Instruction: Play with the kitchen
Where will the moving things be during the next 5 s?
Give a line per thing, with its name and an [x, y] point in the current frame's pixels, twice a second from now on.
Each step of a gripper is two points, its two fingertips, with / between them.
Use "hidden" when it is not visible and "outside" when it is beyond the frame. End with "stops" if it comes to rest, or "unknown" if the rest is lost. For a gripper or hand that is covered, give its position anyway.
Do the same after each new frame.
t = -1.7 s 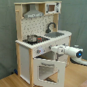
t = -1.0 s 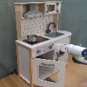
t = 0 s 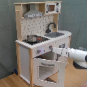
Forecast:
white oven door with window: [49, 73] [49, 73] [49, 73] [49, 73] [49, 73] [49, 73] [49, 73] [49, 73] [49, 73] [49, 73] [48, 72]
gripper: [51, 49]/[55, 49] [51, 51]/[55, 52] [52, 54]/[55, 56] [53, 57]/[55, 60] [53, 59]/[56, 64] [53, 61]/[56, 66] [54, 62]/[56, 68] [54, 62]/[56, 69] [55, 62]/[57, 69] [57, 60]/[58, 67] [58, 58]/[60, 65]

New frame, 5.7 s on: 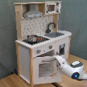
white oven door with window: [48, 70] [47, 68] [45, 67] [44, 67] stops
gripper: [55, 58]/[57, 65] [52, 55]/[54, 61] [51, 55]/[53, 61] [49, 53]/[51, 59] [52, 54]/[54, 60] [52, 53]/[55, 59] [52, 51]/[56, 57] [52, 50]/[55, 55] [50, 51]/[54, 54] [47, 51]/[51, 54] [43, 52]/[48, 54]

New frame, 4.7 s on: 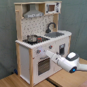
gripper: [46, 51]/[50, 54] [43, 51]/[47, 54] [41, 50]/[45, 54] [38, 50]/[42, 54] [38, 49]/[41, 54] [39, 50]/[40, 52] [39, 51]/[39, 51] stops

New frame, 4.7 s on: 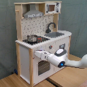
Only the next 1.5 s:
gripper: [39, 51]/[39, 51] [39, 51]/[39, 51] [36, 52]/[42, 50] [38, 50]/[44, 49]

